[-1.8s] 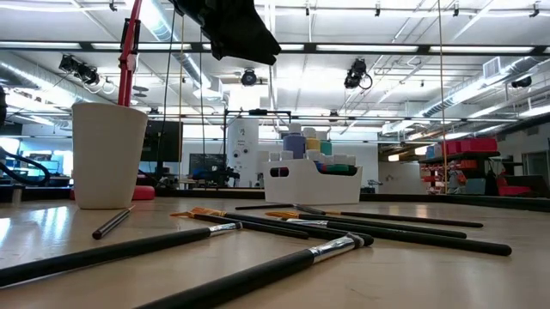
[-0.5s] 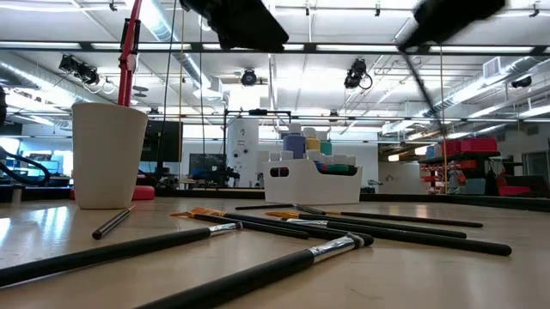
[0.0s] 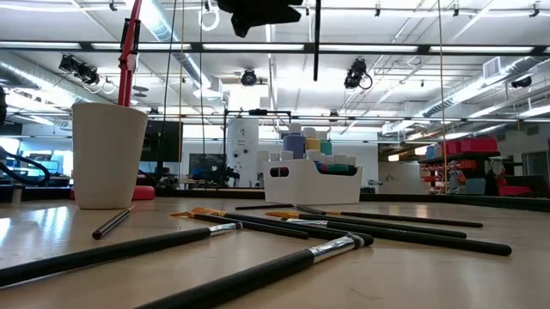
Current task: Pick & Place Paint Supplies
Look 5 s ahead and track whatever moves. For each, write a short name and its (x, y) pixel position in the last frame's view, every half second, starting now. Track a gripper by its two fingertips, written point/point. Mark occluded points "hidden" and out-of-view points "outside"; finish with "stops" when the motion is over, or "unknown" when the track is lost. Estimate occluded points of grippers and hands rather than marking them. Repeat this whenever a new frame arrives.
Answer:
short black paintbrush: (317, 30) (297, 23) (294, 23) (230, 49) (166, 75) (127, 91) hidden hidden hidden hidden hidden
robot's left gripper: (300, 15)/outside outside outside (276, 25)/(277, 25) (182, 20)/(182, 20) (157, 89)/(159, 88) (161, 94)/(164, 92) (195, 33)/(197, 30) (199, 27)/(201, 24) stops
robot's right gripper: outside outside outside (310, 5)/(309, 14) (317, 7)/(316, 20) (317, 6)/(316, 19) (309, 42)/(309, 52) (323, 149)/(326, 150) (322, 204)/(326, 201) (324, 217)/(328, 211) (324, 215)/(324, 214)

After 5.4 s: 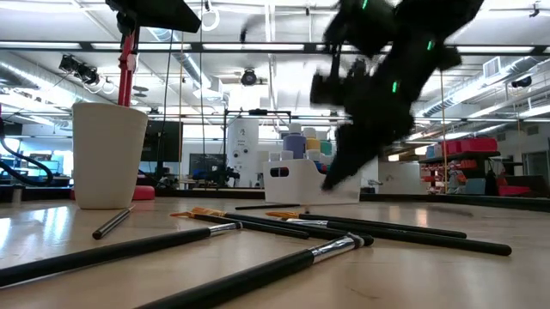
long black paintbrush with gold ferrule: (397, 201) (365, 62) (352, 2) (335, 1) (323, 3) (312, 5) (291, 9) (233, 21) (174, 33) (134, 98) (116, 131)
robot's left gripper: (199, 27)/(201, 24) (211, 29)/(213, 27) outside outside outside outside outside outside (189, 19)/(190, 18) (160, 71)/(161, 70) (153, 93)/(155, 92)
robot's right gripper: (324, 188)/(324, 188) outside outside outside outside outside outside (304, 19)/(303, 29) (307, 26)/(306, 37) (307, 28)/(307, 38) (318, 54)/(316, 63)

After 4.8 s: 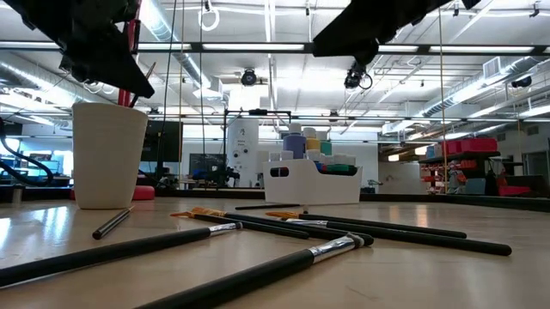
long black paintbrush with gold ferrule: (119, 128) (111, 136) (107, 142) stops
thin black paintbrush with gold tip: (275, 206) (275, 206) (275, 206) (275, 206) (275, 206) (275, 206) (283, 207) (294, 208) stops
black paintbrush with fine silver tip: (306, 210) (306, 210) (306, 210) (306, 210) (306, 210) (306, 210) (335, 214) (372, 219) (383, 221) stops
long black paintbrush with orange bristles: (366, 224) (366, 224) (366, 224) (366, 224) (366, 224) (366, 224) (361, 224) (356, 226) stops
robot's left gripper: (153, 94)/(154, 92) (158, 86)/(161, 83) (216, 8)/(219, 3) (277, 98)/(285, 94) (281, 169)/(289, 171) (272, 208)/(281, 211) (282, 214)/(282, 214) (301, 209)/(301, 209) (304, 207)/(304, 207) (305, 206)/(306, 206) (295, 211)/(295, 211)
robot's right gripper: (315, 43)/(313, 53) (325, 74)/(323, 82) (319, 72)/(318, 80) (319, 71)/(317, 79) (319, 71)/(317, 79) (319, 71)/(317, 79) (333, 94)/(330, 101) (363, 158)/(361, 160) (358, 190)/(354, 190) (344, 219)/(341, 216) (348, 223)/(347, 222)

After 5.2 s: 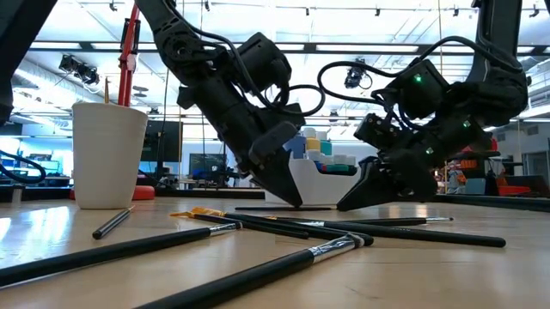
thin black paintbrush with gold tip: (295, 209) (304, 206) (300, 184) (291, 163) (293, 164) (292, 160) (247, 104) (184, 42) (147, 78) (131, 133) (125, 144)
robot's left gripper: (299, 208)/(299, 208) (303, 204)/(306, 204) (341, 166)/(346, 164) (328, 176)/(331, 176) (337, 170)/(339, 169) (338, 169)/(338, 169) (285, 119)/(285, 119) (223, 1)/(223, 0) (179, 64)/(180, 64) (175, 80)/(177, 79) (193, 36)/(196, 33)
robot's right gripper: (348, 223)/(348, 222) (350, 211)/(350, 211) (344, 159)/(344, 159) (346, 151)/(346, 151) (346, 151)/(346, 151) (346, 151)/(346, 150) (326, 127)/(325, 124) (321, 120)/(320, 119) (316, 112)/(315, 113) (314, 109)/(312, 110) (353, 112)/(340, 123)

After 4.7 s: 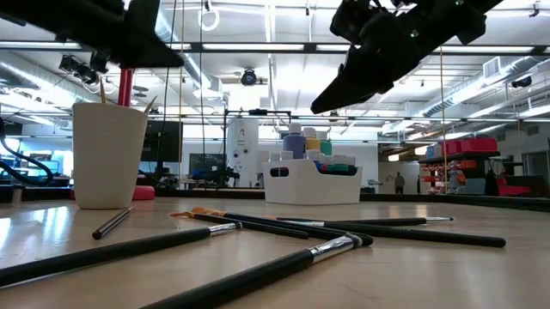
black paintbrush with fine silver tip: (383, 221) (383, 221) (383, 221) (380, 220) (367, 211) (332, 162) (300, 108) (294, 98) (285, 89) (284, 95) (247, 63)
robot's left gripper: (181, 62)/(184, 61) (194, 35)/(196, 32) (194, 35)/(196, 32) (194, 35)/(196, 32) (194, 35)/(196, 32) outside (285, 46)/(290, 32) (324, 90)/(329, 70) (324, 99)/(329, 81) (326, 94)/(327, 92) (299, 103)/(299, 101)
robot's right gripper: (314, 107)/(313, 110) (408, 155)/(386, 163) (451, 211)/(426, 210) (452, 219)/(437, 217) (435, 230)/(434, 230) (381, 151)/(380, 151) (345, 94)/(345, 94) (340, 89)/(340, 89) (330, 75)/(330, 75) (330, 75)/(328, 72) (332, 76)/(327, 70)

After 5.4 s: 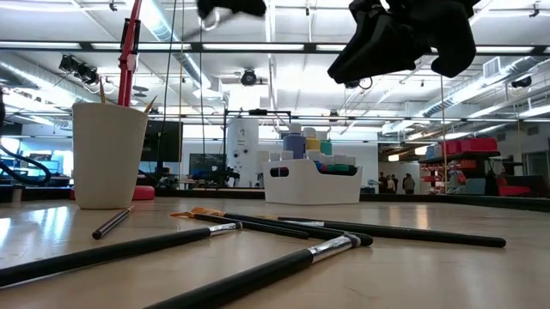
black paintbrush with fine silver tip: (211, 28) (160, 45) (126, 134) hidden hidden hidden hidden hidden hidden hidden hidden
long black paintbrush with orange bristles: (354, 227) (354, 227) (354, 227) (354, 227) (354, 227) (354, 227) (354, 227) (357, 223) (358, 161) (357, 62) (356, 3)
robot's left gripper: (264, 14)/(265, 12) (190, 34)/(192, 34) (179, 88)/(183, 87) (190, 61)/(195, 58) (205, 26)/(210, 21) (206, 27)/(211, 22) (208, 27)/(212, 20) (210, 26)/(213, 18) (210, 26)/(213, 18) (210, 26)/(213, 17) outside
robot's right gripper: (335, 79)/(329, 74) (336, 80)/(330, 75) (336, 77)/(330, 73) (336, 72)/(329, 69) (343, 72)/(330, 84) (284, 172)/(281, 173) (246, 216)/(251, 213) (258, 224)/(263, 221) (273, 204)/(273, 204) outside outside

